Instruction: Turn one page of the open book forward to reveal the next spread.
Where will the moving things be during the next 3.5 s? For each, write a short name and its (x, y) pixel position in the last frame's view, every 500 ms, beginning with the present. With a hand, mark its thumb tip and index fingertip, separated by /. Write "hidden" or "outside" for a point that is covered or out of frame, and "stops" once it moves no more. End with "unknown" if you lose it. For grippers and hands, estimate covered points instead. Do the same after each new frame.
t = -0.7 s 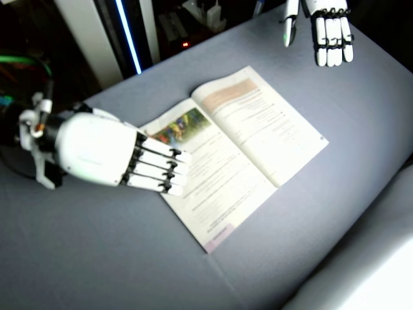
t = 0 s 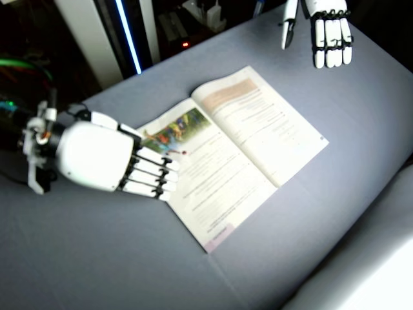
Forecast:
printed book page: (199, 171) (216, 156) (232, 141) (244, 131) (251, 128) (257, 125) stops
left white robot hand: (144, 138)/(179, 166) (167, 123)/(201, 147) (191, 109)/(223, 129) (208, 87)/(241, 102) (215, 53)/(253, 62) (221, 18)/(264, 22) (188, 37)/(229, 46) (145, 70)/(181, 86)
right white robot hand: (284, 48)/(319, 67) (285, 46)/(320, 67) (285, 43)/(322, 66) (287, 40)/(325, 64) (290, 36)/(332, 60) (293, 32)/(339, 56) outside outside

